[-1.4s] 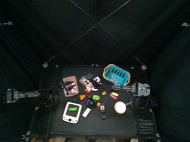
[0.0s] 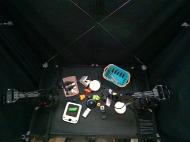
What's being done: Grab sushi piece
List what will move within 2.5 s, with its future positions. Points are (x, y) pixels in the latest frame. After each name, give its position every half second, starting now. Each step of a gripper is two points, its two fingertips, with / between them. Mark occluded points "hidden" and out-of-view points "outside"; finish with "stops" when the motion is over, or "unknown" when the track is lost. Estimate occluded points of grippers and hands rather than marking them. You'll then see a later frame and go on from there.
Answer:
left gripper: (74, 82)/(75, 85) (76, 86)/(76, 89) (76, 87)/(76, 91) stops
right gripper: (102, 101)/(105, 95) (106, 106)/(107, 99) (105, 108)/(105, 102) (104, 109)/(105, 102) (104, 110)/(104, 103) (103, 111)/(104, 104)

